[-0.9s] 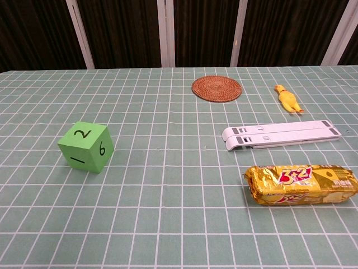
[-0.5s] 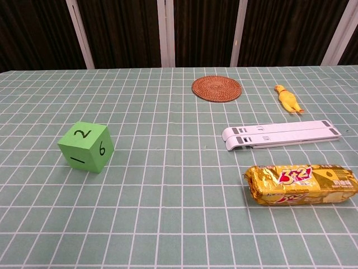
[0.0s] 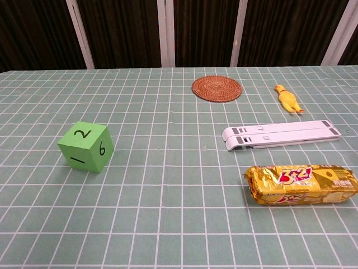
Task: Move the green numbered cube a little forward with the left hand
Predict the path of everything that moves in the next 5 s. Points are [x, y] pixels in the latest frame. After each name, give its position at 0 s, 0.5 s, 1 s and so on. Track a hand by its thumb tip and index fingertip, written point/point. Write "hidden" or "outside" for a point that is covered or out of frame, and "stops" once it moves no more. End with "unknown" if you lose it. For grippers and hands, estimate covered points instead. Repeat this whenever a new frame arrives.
green numbered cube: [86, 147] [86, 147] [86, 147] [86, 147] [91, 149] [99, 151] [110, 151] [117, 148] [123, 143] [125, 139] [125, 134]
black and silver robot hand: outside outside [0, 140]/[20, 113] [26, 166]/[59, 145] [38, 175]/[67, 148] [47, 184]/[79, 158] [64, 189]/[99, 163] [87, 184]/[120, 158] [109, 171]/[136, 147] [119, 161]/[142, 138] [124, 149]/[143, 127]

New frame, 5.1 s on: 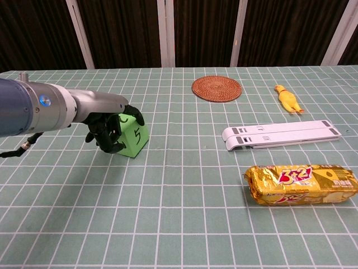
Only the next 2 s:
black and silver robot hand: [125, 146]/[143, 124] [128, 136]/[144, 115] [149, 98]/[170, 69] outside outside

